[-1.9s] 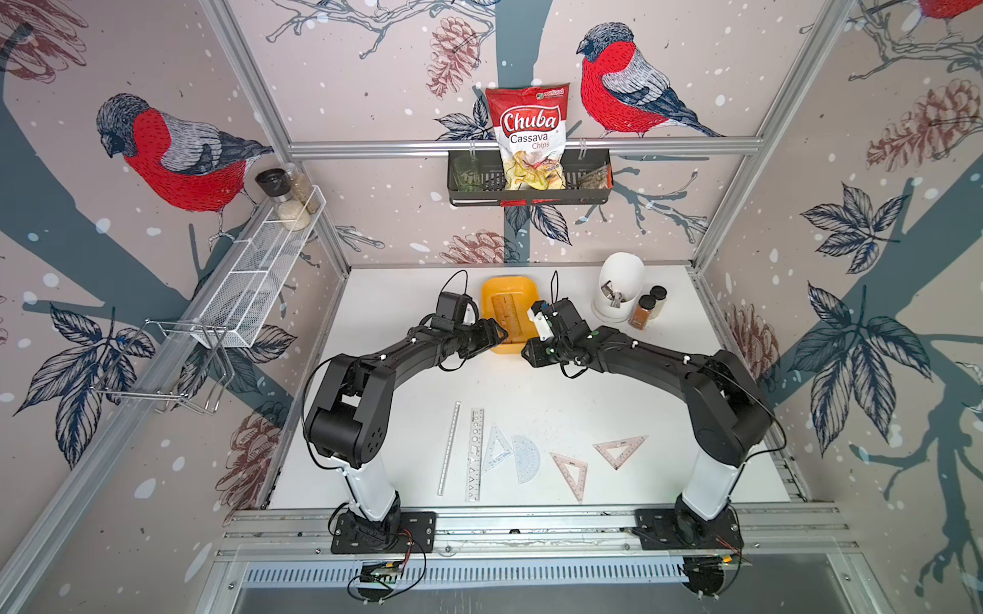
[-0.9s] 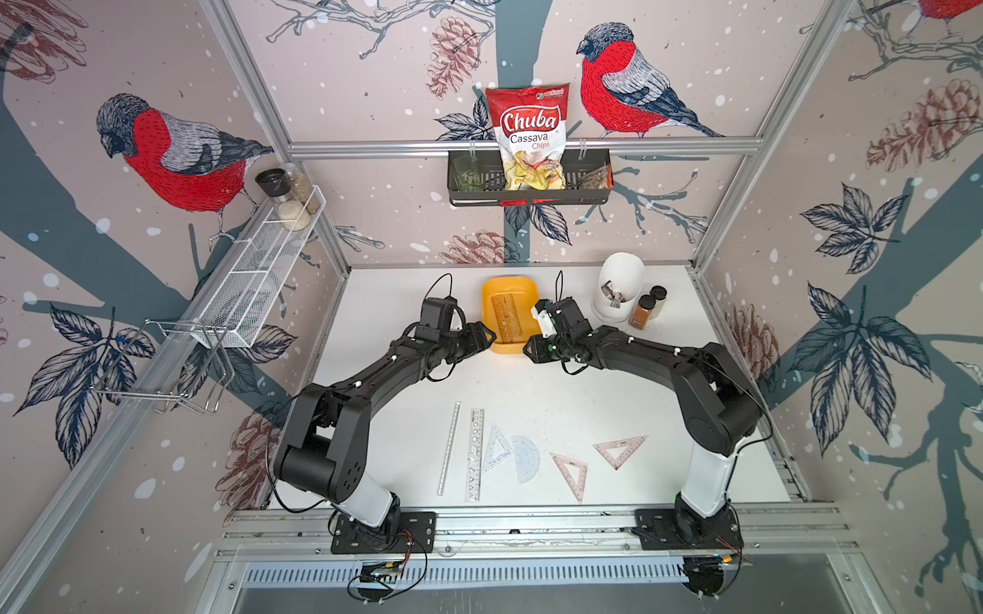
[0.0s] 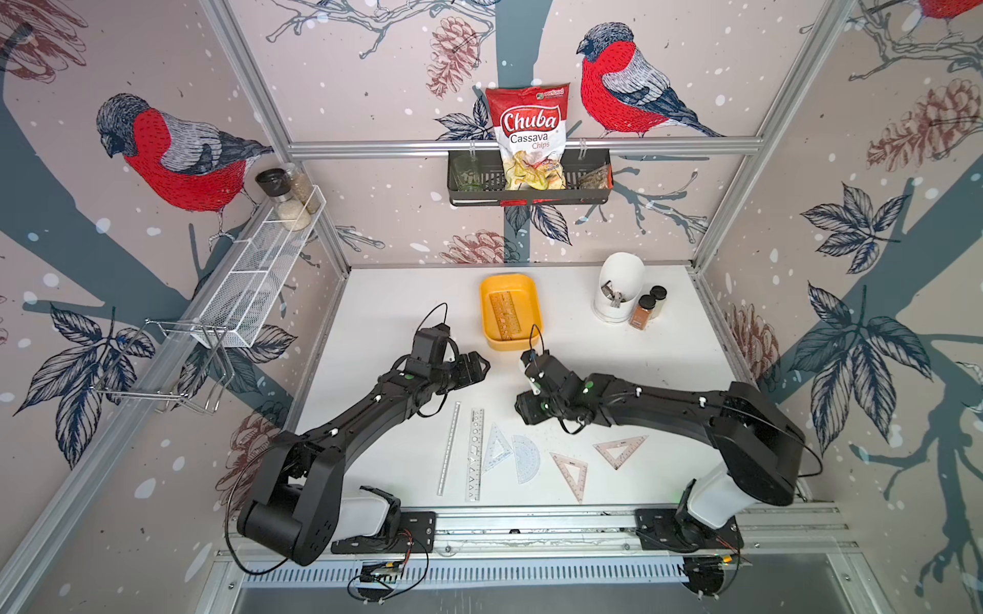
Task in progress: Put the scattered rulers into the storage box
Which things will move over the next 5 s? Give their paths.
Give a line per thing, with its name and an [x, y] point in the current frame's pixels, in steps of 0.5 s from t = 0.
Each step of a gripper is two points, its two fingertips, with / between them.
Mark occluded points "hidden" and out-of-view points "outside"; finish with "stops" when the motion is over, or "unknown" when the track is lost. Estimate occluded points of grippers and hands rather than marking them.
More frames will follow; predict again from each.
clear blue protractor: [525, 457] hidden hidden hidden [524, 405] [553, 384] [598, 353] [607, 348] [607, 348] [602, 348] [587, 357]
robot's left gripper: [464, 374]/[489, 365] [456, 380]/[484, 372] [455, 383]/[484, 374] [455, 383]/[484, 374] [458, 386]/[486, 377] [478, 391]/[503, 385] [486, 395]/[506, 389] [493, 385]/[512, 378] [493, 383]/[514, 377] stops
robot's right gripper: [516, 406]/[534, 399] [510, 461]/[535, 449] [515, 460]/[538, 450] [519, 440]/[540, 433] [519, 405]/[539, 400] [518, 395]/[537, 392] [518, 396]/[535, 394] [574, 355]/[594, 359] [604, 332]/[630, 343] [602, 342]/[624, 349] [585, 346]/[602, 349]

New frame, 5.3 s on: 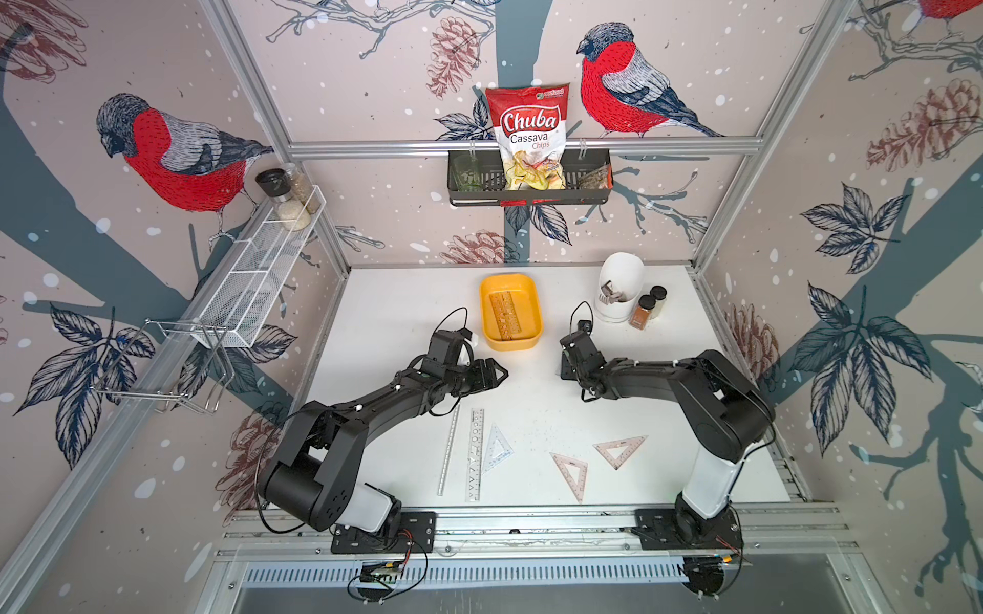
clear blue protractor: [568, 371] [551, 393] [549, 393] [545, 395] [539, 396] stops
robot's left gripper: [486, 380]/[507, 373] [492, 387]/[513, 381] [513, 391]/[530, 386] [514, 392]/[529, 387] [518, 394]/[529, 390] [520, 394]/[531, 390] stops
robot's right gripper: [566, 362]/[583, 363] [546, 394]/[566, 389] [555, 390]/[571, 389] [545, 391]/[557, 389] [545, 386]/[551, 385] stops

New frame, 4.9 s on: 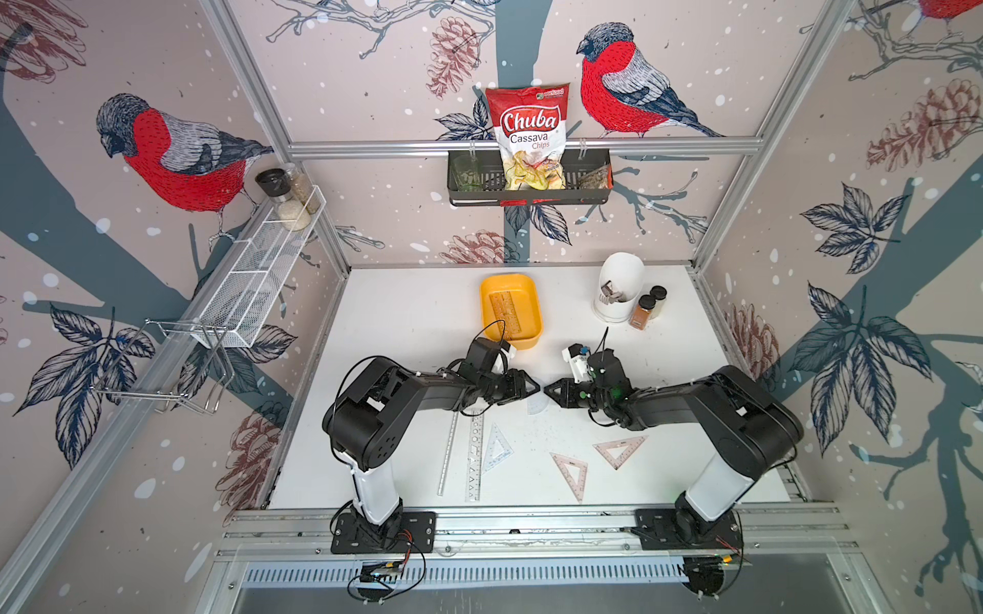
clear blue protractor: [536, 399] [534, 399] [533, 398] [532, 384] [531, 362] [527, 340] [515, 316] [505, 313] stops
robot's left gripper: [524, 393]/[538, 389] [526, 393]/[541, 388] [533, 395]/[537, 394] [533, 384]/[534, 384] [534, 356]/[534, 355] [531, 346]/[531, 346] [480, 337]/[500, 328] [462, 346]/[486, 337] [463, 350]/[488, 341] [471, 360]/[495, 352] [456, 395]/[478, 385]
robot's right gripper: [545, 390]/[548, 390] [545, 392]/[549, 393] [544, 392]/[547, 392] [550, 369]/[559, 372] [538, 350]/[540, 353] [534, 339]/[534, 339] [513, 299]/[514, 300] [499, 308]/[499, 308] [493, 309]/[503, 310] [507, 318]/[521, 316] [499, 428]/[510, 420]

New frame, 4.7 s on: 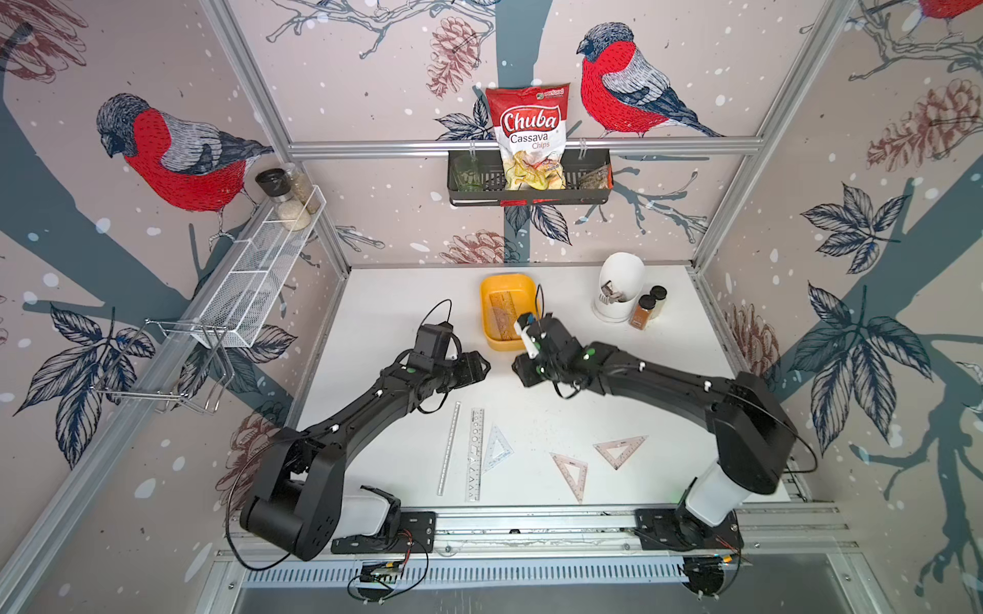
clear blue triangle ruler: [498, 448] [498, 448] [500, 443] [511, 420] [522, 407] stops
robot's left gripper: [466, 374]/[489, 366] [453, 396]/[475, 386] [450, 398]/[472, 388] [459, 401]/[480, 391] [478, 406]/[496, 399] [489, 406]/[506, 401] [491, 409]/[509, 404] stops
robot's right gripper: [513, 367]/[524, 363] [496, 438]/[508, 428] [498, 443]/[508, 435] [518, 405]/[527, 401] [535, 398]/[540, 397] [533, 402]/[535, 402] [534, 406]/[536, 406] [530, 401]/[533, 401] stops

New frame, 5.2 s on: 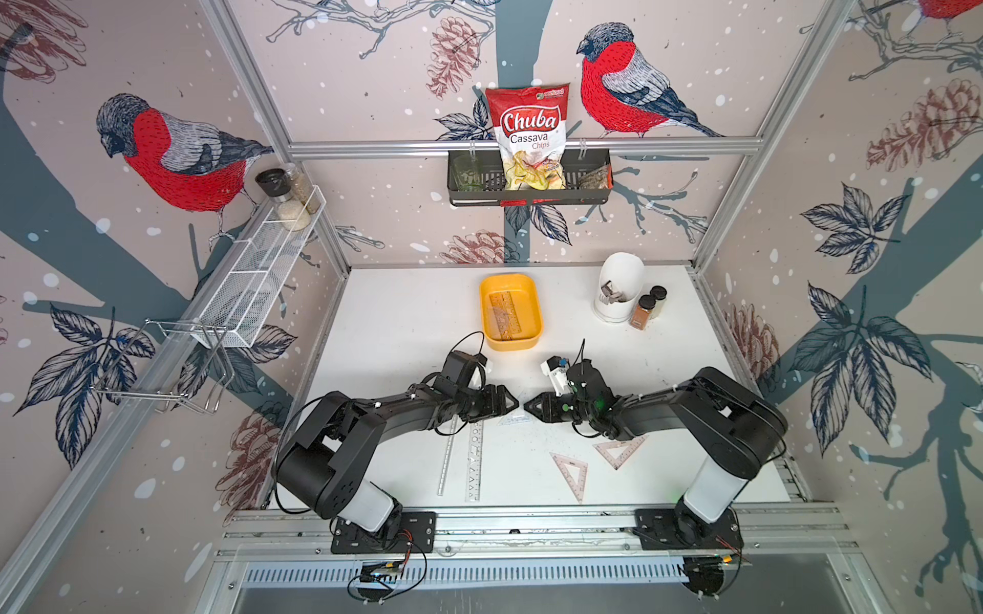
clear blue triangle ruler: [518, 413] [518, 413] [518, 413] [518, 413] [517, 413] [516, 413] [516, 413] [516, 413] [516, 413] [515, 407] [516, 387]
robot's left gripper: [496, 410]/[517, 405] [497, 410]/[518, 405] [494, 413]/[515, 408] [494, 416]/[516, 410] [493, 418]/[515, 412] [499, 420]/[519, 416] [498, 422]/[518, 417] [495, 422]/[518, 417] [501, 425]/[518, 420] [511, 425]/[511, 425] [520, 395]/[521, 394]
robot's right gripper: [524, 407]/[530, 407] [524, 407]/[529, 407] [520, 406]/[525, 405] [521, 409]/[526, 408] [524, 410]/[529, 409] [524, 411]/[528, 410] [521, 408]/[526, 407] [521, 410]/[525, 409] [520, 410]/[525, 409] [522, 406]/[528, 406] [537, 371]/[543, 374]

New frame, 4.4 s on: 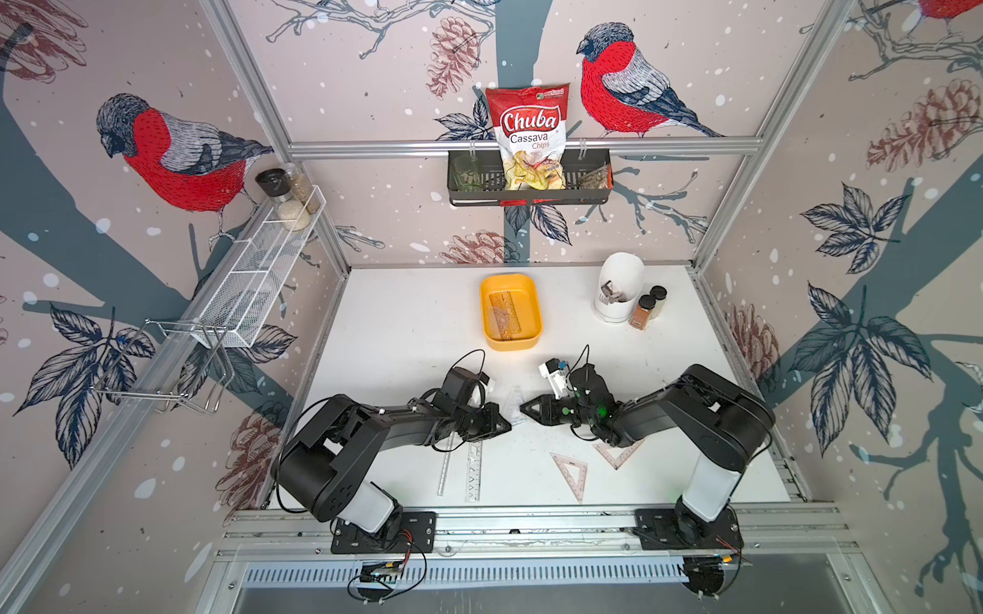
clear blue triangle ruler: [515, 411] [516, 391] [518, 371] [519, 352] [511, 337] [503, 322] stops
robot's left gripper: [508, 429]/[509, 428] [518, 402]/[519, 402] [525, 380]/[525, 379] [525, 373]/[526, 372] [484, 350]/[507, 339] [461, 343]/[492, 335] [459, 345]/[491, 338] [459, 345]/[491, 339] [463, 347]/[494, 340] [488, 370]/[520, 368] [511, 407]/[541, 408]
robot's right gripper: [521, 409]/[525, 408] [535, 375]/[542, 378] [532, 361]/[536, 366] [528, 351]/[528, 351] [514, 310]/[515, 310] [504, 302]/[505, 302] [496, 309]/[497, 309] [492, 313]/[496, 313] [491, 305]/[503, 304] [523, 355]/[538, 352] [563, 462]/[578, 457]

